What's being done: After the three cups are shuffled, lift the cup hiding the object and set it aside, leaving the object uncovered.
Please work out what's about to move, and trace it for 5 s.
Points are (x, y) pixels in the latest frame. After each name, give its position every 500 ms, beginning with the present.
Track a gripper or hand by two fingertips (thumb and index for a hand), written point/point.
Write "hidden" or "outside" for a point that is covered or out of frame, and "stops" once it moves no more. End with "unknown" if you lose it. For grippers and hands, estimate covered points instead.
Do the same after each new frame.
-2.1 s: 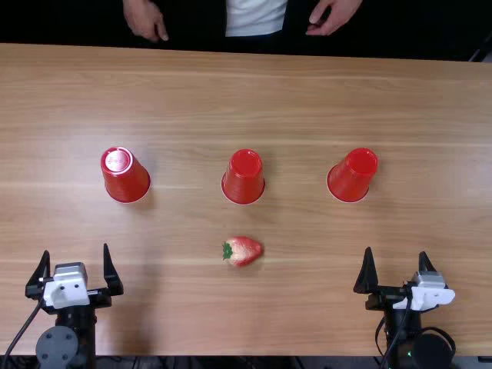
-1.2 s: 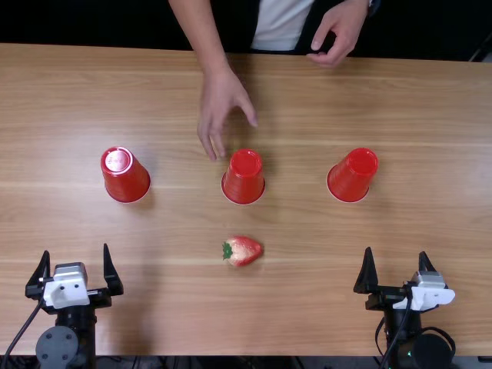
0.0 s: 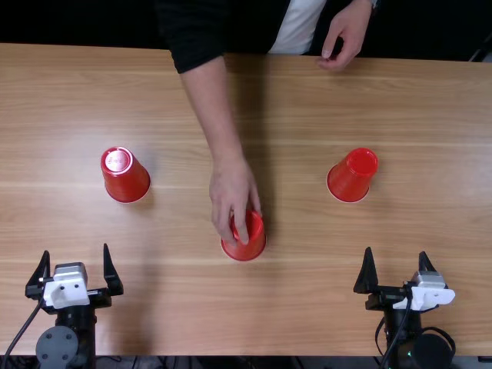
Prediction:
red plastic cup: (125, 175) (125, 175) (125, 175) (125, 175) (125, 175) (125, 175) (137, 186) (229, 240) (343, 204) (347, 190) (347, 190)
red plastic cup: (244, 235) (240, 198) (248, 197) (308, 199) (344, 178) (343, 178) (329, 172) (225, 132) (151, 169) (133, 182) (131, 183)
red plastic cup: (352, 175) (352, 175) (338, 161) (265, 154) (232, 185) stops
hand on the left: (260, 215)/(245, 242) (253, 163)/(241, 187) (248, 152)/(253, 179) (310, 155)/(319, 179) (347, 138)/(360, 153) (153, 112)/(140, 141) (143, 132)/(137, 163) (225, 190)/(233, 217) (344, 161)/(350, 186) (349, 151)/(354, 172) (197, 34)/(214, 44)
hand on the right: (325, 56)/(318, 62) (341, 109)/(352, 130) (341, 123)/(346, 148) (273, 106)/(268, 129) (244, 122)/(237, 146) (340, 130)/(349, 162) (323, 129)/(332, 159) (228, 82)/(219, 113) (154, 117)/(136, 147) (135, 123)/(112, 145) (304, 64)/(299, 75)

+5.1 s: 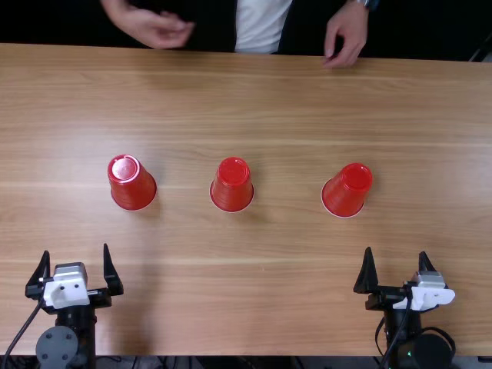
hand on the left: (175, 17)/(194, 26) (132, 12)/(127, 23) (138, 16)/(136, 26) (155, 28)/(149, 33) (176, 45)/(168, 41) (190, 47)/(182, 49) (199, 46)/(190, 49) (207, 45)/(197, 49) (212, 45)/(201, 49) (199, 49)/(187, 50) (196, 49)/(185, 51)
hand on the right: (328, 55)/(326, 65) outside outside (336, 30)/(336, 37) (334, 48)/(329, 46) (335, 54)/(341, 56) (342, 55)/(348, 56) (350, 55)/(355, 56) (355, 55)/(360, 56) (348, 55)/(354, 57) (345, 55)/(352, 56)
robot's left gripper: (50, 251)/(105, 244) (50, 251)/(105, 244) (49, 252)/(105, 246) (19, 253)/(85, 246) (21, 239)/(92, 237) (38, 204)/(107, 207) (58, 191)/(122, 191) (81, 179)/(139, 180) (96, 176)/(150, 173) (92, 170)/(144, 163) (94, 165)/(144, 159)
robot's right gripper: (369, 247)/(421, 250) (369, 247)/(421, 250) (373, 244)/(426, 247) (397, 243)/(462, 246) (394, 233)/(458, 232) (393, 226)/(456, 225) (387, 230)/(448, 227) (382, 222)/(441, 219) (381, 221)/(440, 218) (381, 223)/(440, 219) (377, 224)/(436, 220)

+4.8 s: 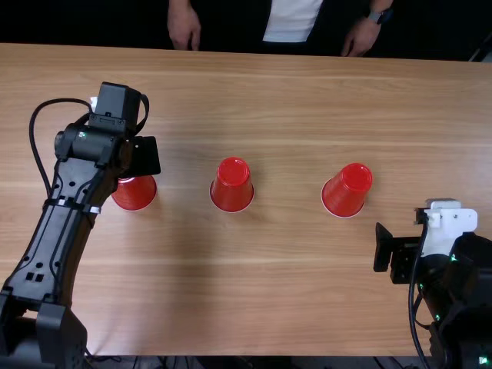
red plastic cup: (131, 183) (131, 183) (131, 183) (131, 183) (129, 176) (126, 162) (106, 171) (71, 198) (57, 228) (58, 247) (58, 253)
robot's left gripper: (92, 164)/(143, 157) (96, 167)/(146, 162) (93, 174)/(141, 167) (103, 177)/(144, 171) (109, 176)/(138, 172) (104, 164)/(135, 159) (58, 158)/(92, 147) (19, 190)/(52, 174) (31, 238)/(62, 222) (37, 253)/(67, 238) (22, 253)/(64, 229)
robot's right gripper: (378, 223)/(436, 219) (377, 224)/(436, 220) (377, 224)/(436, 220) (377, 224)/(436, 220) (377, 227)/(435, 223) (377, 227)/(435, 223) (377, 226)/(435, 222) (375, 225)/(433, 220) (369, 232)/(427, 224) (365, 237)/(422, 229) (365, 239)/(422, 230)

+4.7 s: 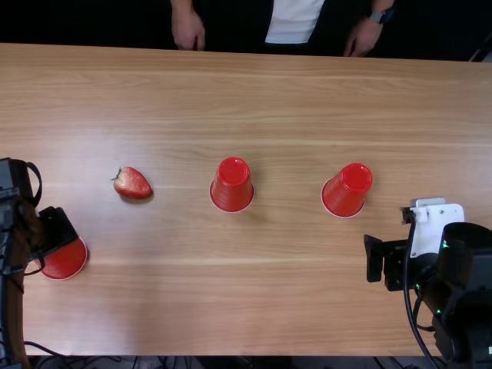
hand on the left: (201, 50)/(190, 51) (201, 50)/(190, 51) (201, 50)/(190, 51) (201, 50)/(191, 51) (202, 50)/(191, 51) (202, 50)/(191, 51) (196, 49)/(186, 50) (176, 48)/(166, 49) (155, 48)/(145, 48) (146, 47)/(136, 48) (138, 47)/(127, 48)
hand on the right: (346, 55)/(353, 56) (345, 55)/(352, 56) (346, 55)/(352, 56) (346, 55)/(353, 56) (347, 55)/(354, 56) (347, 55)/(353, 56) (341, 54)/(347, 56) (327, 52)/(329, 55) (311, 49)/(310, 53) (297, 47)/(297, 51) (288, 48)/(290, 52)
robot's left gripper: (29, 254)/(65, 234) (10, 247)/(57, 219) (22, 241)/(82, 221) (26, 285)/(87, 269) (34, 302)/(91, 289) (43, 295)/(98, 284) (48, 254)/(105, 249) (65, 251)/(120, 252) (67, 247)/(122, 249) stops
robot's right gripper: (366, 236)/(423, 228) (365, 240)/(422, 232) (366, 246)/(424, 238) (381, 270)/(445, 261) (379, 305)/(440, 299) (374, 311)/(433, 306) (369, 274)/(428, 270) (372, 243)/(430, 243) (366, 243)/(421, 244) stops

